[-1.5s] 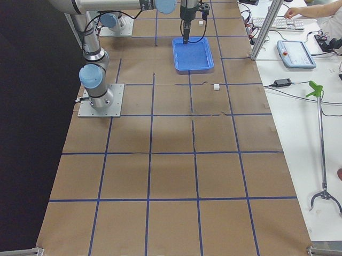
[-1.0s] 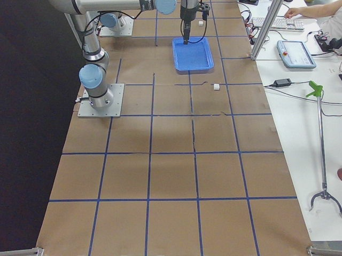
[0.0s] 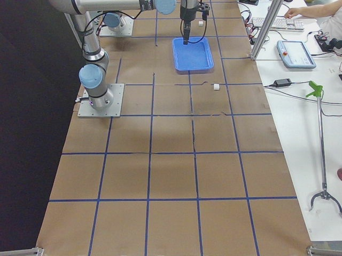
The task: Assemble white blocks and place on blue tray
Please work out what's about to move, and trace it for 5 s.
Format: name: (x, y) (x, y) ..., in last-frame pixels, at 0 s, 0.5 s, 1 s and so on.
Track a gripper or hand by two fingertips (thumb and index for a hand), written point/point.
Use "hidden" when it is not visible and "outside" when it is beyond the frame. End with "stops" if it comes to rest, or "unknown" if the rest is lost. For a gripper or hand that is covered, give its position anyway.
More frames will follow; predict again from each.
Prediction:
white block: (201, 23) (201, 23) (201, 23) hidden hidden hidden hidden (200, 32) (194, 44) (190, 51) (189, 53)
robot's left gripper: (190, 2)/(190, 8) (196, 8)/(197, 14) (200, 16)/(200, 22) (201, 19)/(200, 25) (201, 22)/(200, 26) (201, 23)/(200, 25) (203, 23)/(201, 25) (202, 32)/(198, 33) (196, 45)/(192, 46) (191, 51)/(187, 52) (191, 52)/(187, 53)
robot's right gripper: (186, 34)/(186, 45) (186, 34)/(186, 45) (183, 35)/(189, 45) (181, 38)/(193, 46) (184, 45)/(201, 47) (201, 57)/(217, 57) (217, 64)/(233, 64) (219, 72)/(234, 72) (214, 79)/(227, 78) (210, 84)/(223, 84) (207, 87)/(220, 87)

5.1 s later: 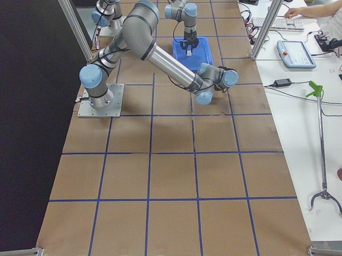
robot's left gripper: (191, 52)/(187, 53) (192, 53)/(185, 54) (194, 42)/(183, 44) (188, 22)/(176, 24) (184, 9)/(174, 13) outside/(173, 2) outside outside outside stops
robot's right gripper: (207, 88)/(220, 87) (209, 88)/(218, 88) (212, 88)/(217, 87) (214, 86)/(219, 85) (215, 76)/(221, 76) (203, 65)/(208, 65) (197, 55)/(202, 55) (192, 55)/(197, 55) (188, 58)/(192, 57) stops

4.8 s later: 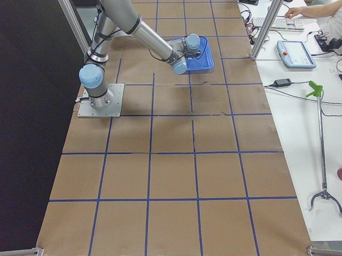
human hand: (289, 18)/(284, 17) (289, 16)/(285, 15) (290, 15)/(286, 13) (290, 13)/(287, 11) (290, 12)/(287, 11) (290, 12)/(287, 11) (290, 12)/(287, 10) (290, 13)/(287, 11) (290, 14)/(287, 12) stops

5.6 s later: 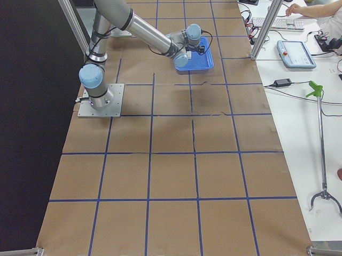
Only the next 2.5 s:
robot's right gripper: (187, 52)/(199, 54) (189, 54)/(201, 59) (190, 58)/(198, 66) (189, 49)/(192, 60) (185, 38)/(186, 49) (184, 36)/(185, 47)

